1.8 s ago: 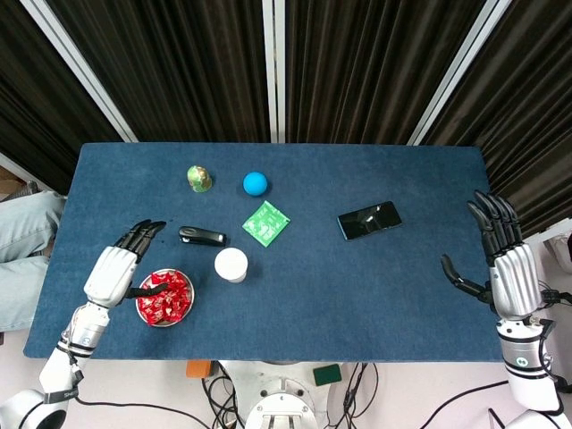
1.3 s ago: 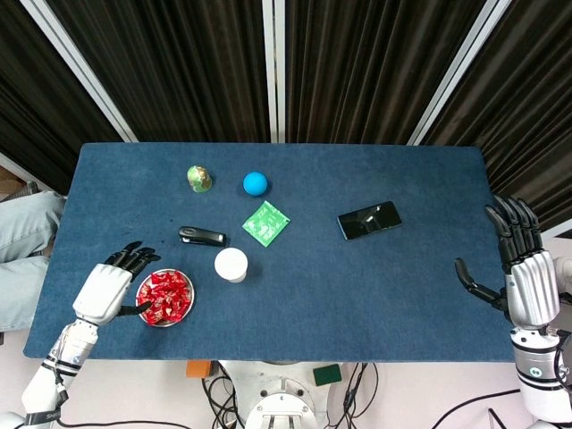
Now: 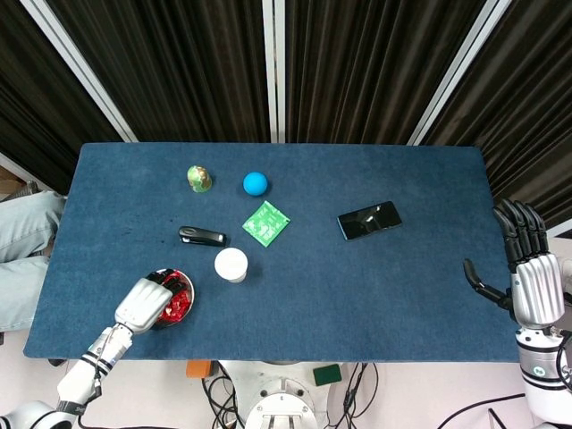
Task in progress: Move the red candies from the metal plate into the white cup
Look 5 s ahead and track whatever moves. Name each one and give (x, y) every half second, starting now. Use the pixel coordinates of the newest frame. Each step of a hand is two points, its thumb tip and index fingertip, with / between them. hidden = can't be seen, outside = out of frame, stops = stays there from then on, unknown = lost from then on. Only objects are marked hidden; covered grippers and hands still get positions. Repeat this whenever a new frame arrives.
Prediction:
red wrapped candy: (181, 295) (181, 296) (178, 298) hidden hidden (168, 288) (191, 272) (223, 259) (231, 261) (232, 268) (234, 269)
left robot hand: (170, 321)/(186, 286) (171, 315)/(185, 290) (171, 308)/(181, 293) (172, 304)/(178, 295) (175, 301)/(179, 293) (174, 295)/(176, 285) (190, 274)/(193, 263) (218, 261)/(222, 251) (227, 262)/(230, 254) (225, 264)/(236, 246) (175, 287)/(185, 261)
right robot hand: (467, 260)/(495, 208) (466, 258)/(494, 207) (466, 258)/(493, 206) (467, 257)/(494, 206) (469, 257)/(496, 206) (471, 256)/(500, 206) (478, 255)/(508, 204) (484, 254)/(517, 203) stops

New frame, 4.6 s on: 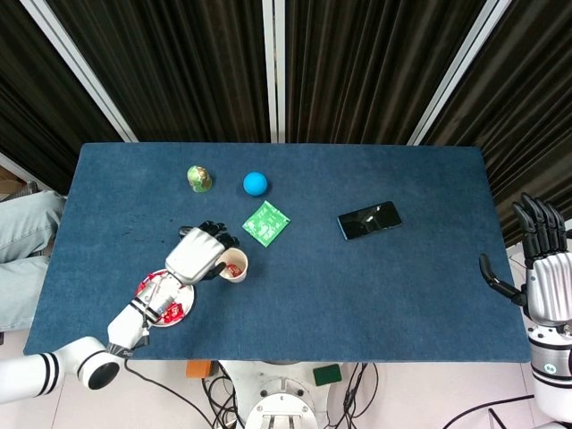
red wrapped candy: hidden (158, 298) (158, 298) (158, 298) (158, 298) (157, 298) (157, 295) (181, 265) (215, 256) (226, 260) (236, 263)
left robot hand: (224, 265)/(238, 244) (163, 292)/(171, 265) (157, 307)/(164, 278) (161, 310)/(166, 285) (160, 309)/(164, 288) (158, 308)/(163, 291) (157, 302)/(161, 289) (179, 272)/(183, 258) (213, 262)/(219, 249) (224, 265)/(229, 253) (215, 262)/(226, 245)

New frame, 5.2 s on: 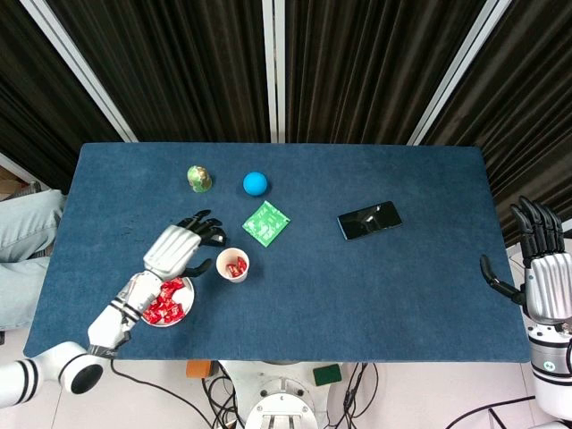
red wrapped candy: hidden (152, 299) (152, 299) (152, 299) (152, 299) (153, 299) (154, 301) (154, 298) (174, 267) (212, 253) (226, 259)
left robot hand: (210, 260)/(223, 241) (156, 297)/(166, 273) (149, 308)/(158, 281) (147, 306)/(156, 284) (147, 306)/(156, 286) (150, 306)/(156, 290) (152, 307)/(155, 294) (152, 302)/(154, 291) (171, 272)/(173, 259) (208, 257)/(214, 245) (223, 263)/(227, 252)
right robot hand: (484, 256)/(512, 206) (477, 257)/(504, 207) (476, 261)/(500, 211) (473, 262)/(498, 211) (471, 261)/(495, 211) (472, 261)/(497, 210) (473, 260)/(497, 210) (473, 259)/(498, 209) (474, 259)/(499, 209) (479, 259)/(506, 209) (479, 258)/(505, 208)

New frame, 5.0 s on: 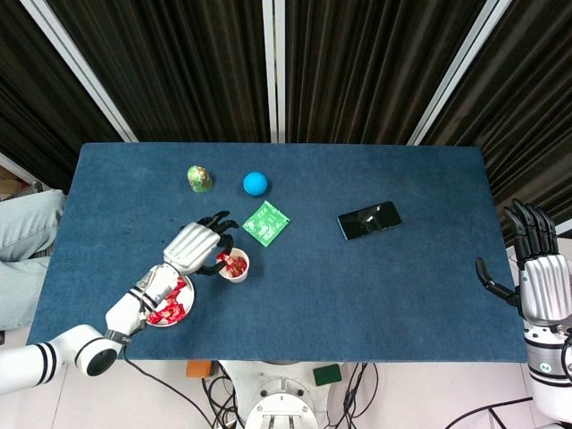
red wrapped candy: (168, 293) (168, 293) (168, 293) (168, 293) (168, 293) (168, 293) (170, 293) (171, 294) (169, 292) (158, 264) (196, 251)
left robot hand: (223, 263)/(227, 252) (224, 262)/(235, 247) (195, 266)/(207, 247) (160, 298)/(169, 277) (165, 303)/(171, 285) (165, 300)/(173, 285) (166, 299)/(169, 288) (168, 298)/(170, 289) (167, 295)/(169, 286) (155, 267)/(157, 258) (191, 255)/(196, 246)
right robot hand: (479, 258)/(505, 208) (479, 257)/(505, 207) (477, 257)/(503, 207) (471, 258)/(495, 208) (473, 259)/(497, 209) (471, 258)/(495, 208) (470, 257)/(493, 207) (470, 257)/(493, 207) (470, 256)/(492, 207) (469, 257)/(492, 207) (473, 256)/(498, 207)

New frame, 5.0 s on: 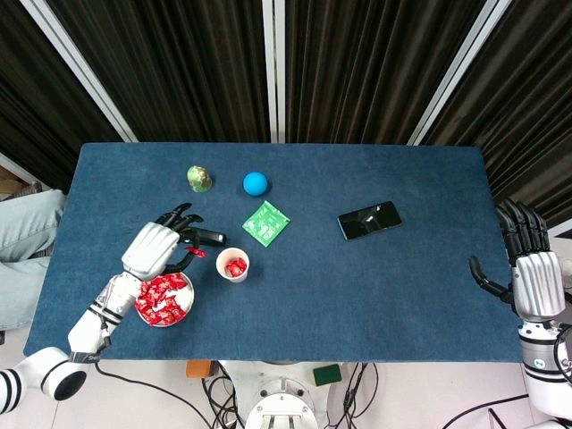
red wrapped candy: (196, 251) (219, 256) (227, 261) (229, 269) stops
left robot hand: (191, 255)/(196, 246) (215, 258)/(219, 250) (223, 264)/(229, 256) (223, 264)/(234, 246) (164, 282)/(171, 265) (159, 291)/(165, 274) (161, 295)/(166, 280) (163, 295)/(167, 280) (165, 296)/(168, 284) (164, 297)/(166, 285) (164, 289)/(166, 278)

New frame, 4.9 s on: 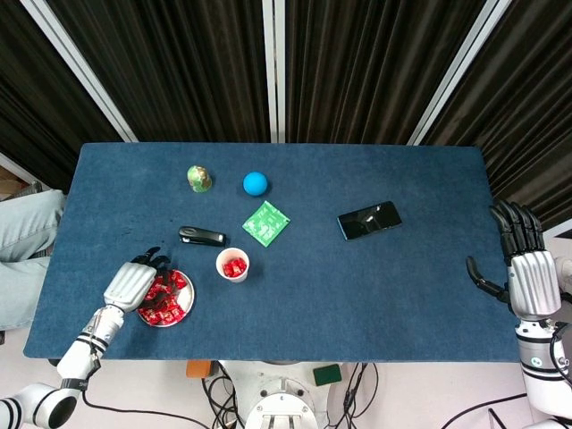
red wrapped candy: (164, 289) (162, 266) (206, 259) (226, 263) (234, 264) stops
left robot hand: (164, 293)/(165, 282) (163, 272)/(166, 261) (207, 264)/(212, 254) (228, 269)/(233, 259) (226, 267)/(237, 252) (184, 271)/(194, 254) (161, 283)/(167, 265) (154, 296)/(166, 270) (151, 297)/(163, 271) (155, 295)/(163, 275) (161, 289)/(165, 275)

